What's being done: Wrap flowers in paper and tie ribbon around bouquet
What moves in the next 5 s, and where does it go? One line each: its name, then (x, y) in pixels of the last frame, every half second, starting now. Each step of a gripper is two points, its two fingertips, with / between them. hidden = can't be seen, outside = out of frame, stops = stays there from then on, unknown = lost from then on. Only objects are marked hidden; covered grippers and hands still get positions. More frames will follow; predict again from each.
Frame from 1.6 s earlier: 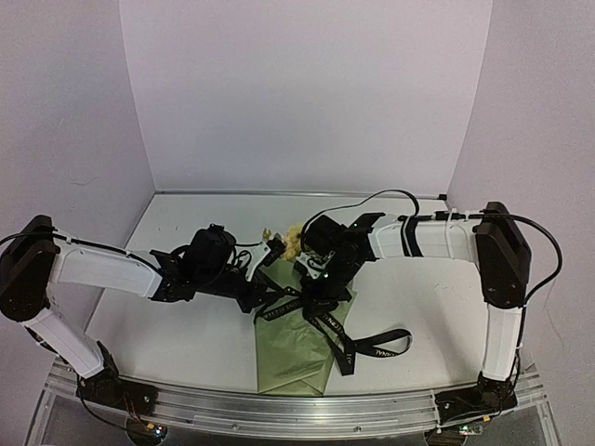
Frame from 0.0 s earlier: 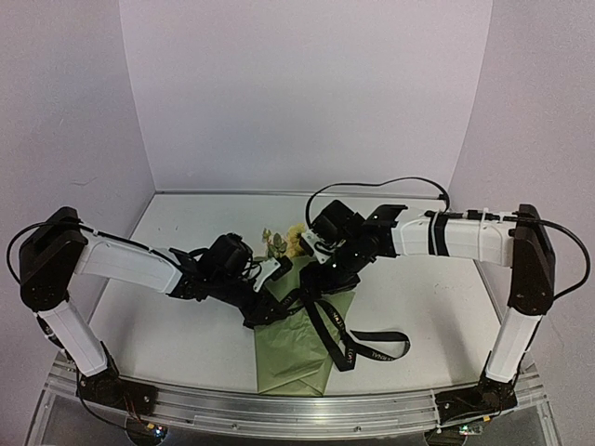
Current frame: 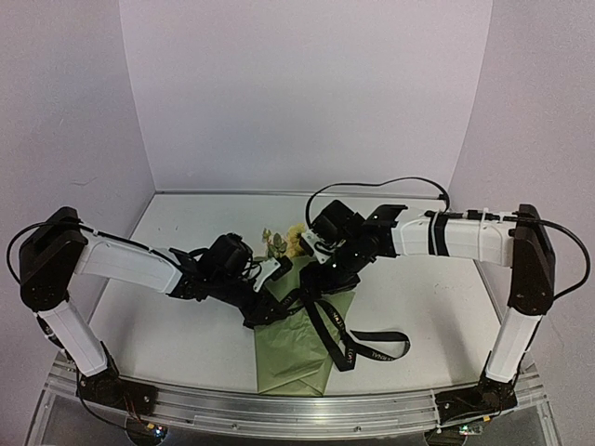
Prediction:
yellow flower bouquet in green paper: (301, 308) (301, 308) (301, 308) (301, 308) (301, 308) (301, 308) (301, 308) (301, 308) (301, 307) (298, 305) (293, 298)
black printed ribbon: (329, 330) (328, 330) (327, 330) (327, 330) (326, 328) (322, 320) (316, 316) (309, 311) (305, 308) (303, 308) (294, 306)
left gripper: (288, 313)/(283, 318) (289, 303)/(277, 311) (289, 292)/(272, 303) (297, 292)/(282, 302) (300, 289)/(288, 297) (283, 271)/(279, 276) (265, 265)/(260, 270) (246, 259)/(242, 264) (225, 256)/(221, 261) (194, 263)/(191, 268) (181, 261)/(162, 278)
right gripper: (301, 290)/(306, 294) (330, 299)/(339, 304) (358, 309)/(371, 314) (369, 313)/(382, 320) (378, 316)/(389, 324) (386, 317)/(395, 325) (396, 321)/(404, 326) (406, 325)/(412, 327) (414, 319)/(420, 320) (420, 289)/(426, 290) (416, 294)/(432, 299)

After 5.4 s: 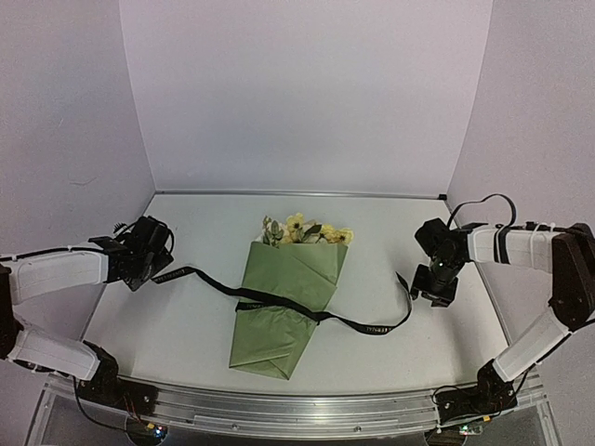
yellow flower bouquet in green paper: (288, 293) (288, 293) (288, 293) (288, 293) (289, 293) (289, 294) (289, 294) (289, 290) (289, 281) (285, 281) (281, 281)
black printed ribbon: (286, 304) (286, 304) (286, 304) (286, 304) (287, 304) (288, 304) (290, 304) (295, 300) (306, 291) (298, 292) (290, 293)
left gripper: (171, 259)/(139, 286) (221, 269)/(206, 287) (231, 289)/(211, 304) (235, 298)/(221, 311) (240, 295)/(233, 304) (244, 289)/(240, 295) (245, 281)/(241, 286) (240, 271)/(237, 275) (223, 258)/(221, 262) (204, 255)/(201, 259) (184, 252)/(182, 257)
right gripper: (413, 297)/(437, 306) (376, 297)/(395, 304) (360, 301)/(381, 309) (359, 305)/(381, 315) (355, 315)/(377, 324) (346, 322)/(368, 331) (334, 319)/(355, 331) (332, 312)/(348, 322) (350, 297)/(354, 301) (365, 303)/(370, 307) (381, 310)/(385, 313)

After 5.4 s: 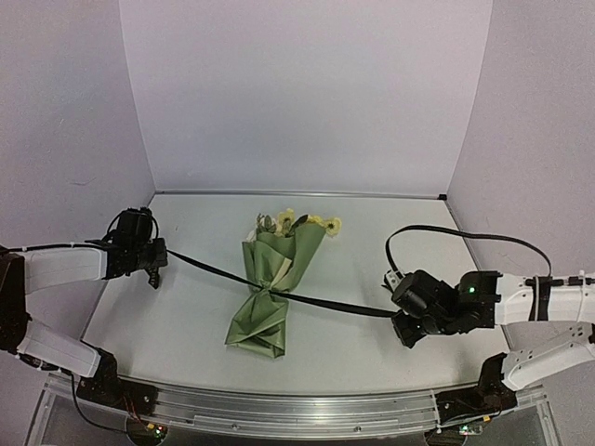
black printed ribbon: (284, 295) (293, 294) (299, 293) (288, 293) (276, 293) (265, 290) (265, 290) (270, 293) stops
left gripper: (167, 250)/(165, 255) (170, 252)/(168, 257) (173, 253)/(172, 258) (176, 246)/(174, 251) (175, 239)/(173, 243) (159, 218)/(157, 223) (146, 225)/(144, 230) (148, 222)/(147, 242) (197, 268)/(181, 287) (229, 295)/(217, 309) (234, 294)/(229, 304)
right gripper: (394, 315)/(399, 319) (404, 313)/(408, 318) (411, 311)/(415, 316) (407, 308)/(412, 312) (405, 305)/(410, 309) (405, 308)/(416, 318) (395, 308)/(408, 320) (392, 308)/(406, 320) (383, 308)/(398, 316) (378, 310)/(394, 317) (379, 312)/(395, 318)

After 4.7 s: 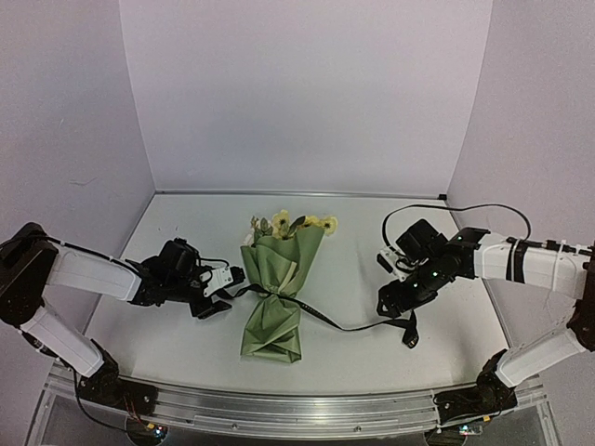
black printed ribbon: (271, 295) (271, 295) (275, 295) (286, 298) (292, 299) (300, 301) (300, 286) (291, 282) (289, 288) (287, 291) (284, 293)
left gripper: (232, 296)/(226, 309) (235, 293)/(231, 301) (239, 283)/(236, 288) (245, 257)/(243, 262) (258, 260)/(255, 265) (273, 266)/(271, 269) (301, 284)/(298, 288) (310, 292)/(307, 296) (310, 284)/(307, 288) (316, 282)/(314, 287) (320, 288)/(317, 293)
right gripper: (378, 311)/(394, 318) (379, 312)/(395, 319) (384, 315)/(399, 321) (400, 323)/(412, 328) (405, 328)/(414, 331) (397, 300)/(403, 304) (347, 230)/(352, 234) (320, 207)/(325, 211) (312, 225)/(316, 229) (314, 236)/(319, 240) (318, 242)/(322, 246)

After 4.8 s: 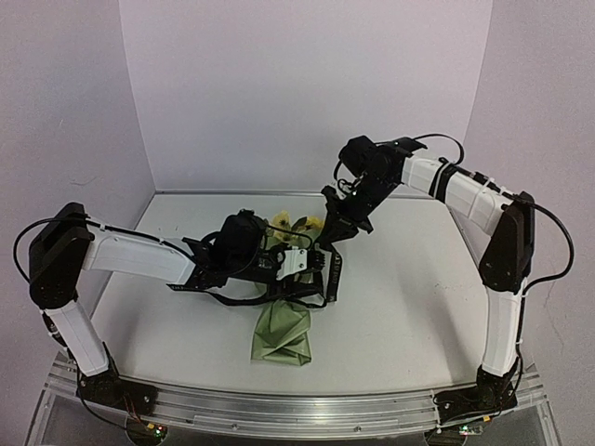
left gripper: (322, 286)/(319, 291) (318, 291)/(314, 297) (313, 286)/(307, 293) (307, 263)/(301, 273) (307, 249)/(303, 268) (307, 264)/(304, 269) (290, 275)/(287, 279) (284, 286)/(282, 290) stops
right gripper: (317, 242)/(322, 245) (319, 243)/(323, 246) (320, 244)/(324, 248) (318, 248)/(322, 251) (312, 257)/(317, 260) (313, 267)/(320, 270) (321, 306)/(334, 306) (313, 286)/(326, 292) (311, 296)/(323, 303) (310, 298)/(319, 304) (311, 292)/(316, 296)

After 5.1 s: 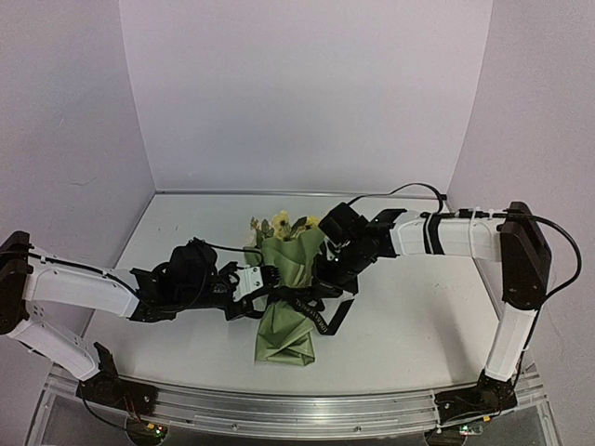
yellow flower bouquet in green paper: (285, 286) (299, 287) (311, 287) stops
black printed ribbon: (283, 300) (290, 297) (300, 298) stops
left gripper: (284, 287)/(281, 292) (281, 293)/(278, 297) (301, 289)/(298, 294) (325, 291)/(321, 298) (334, 288)/(330, 297) (314, 273)/(314, 287) (301, 262)/(303, 278) (306, 264)/(307, 275) (312, 266)/(311, 272) (307, 269)/(305, 273) (306, 260)/(305, 265)
right gripper: (311, 291)/(316, 295) (304, 264)/(309, 267) (300, 267)/(305, 269) (315, 269)/(319, 272) (323, 271)/(327, 273) (317, 268)/(322, 271) (313, 267)/(318, 270) (314, 268)/(319, 271) (315, 269)/(320, 273) (335, 283)/(344, 285) (350, 312)/(353, 321)

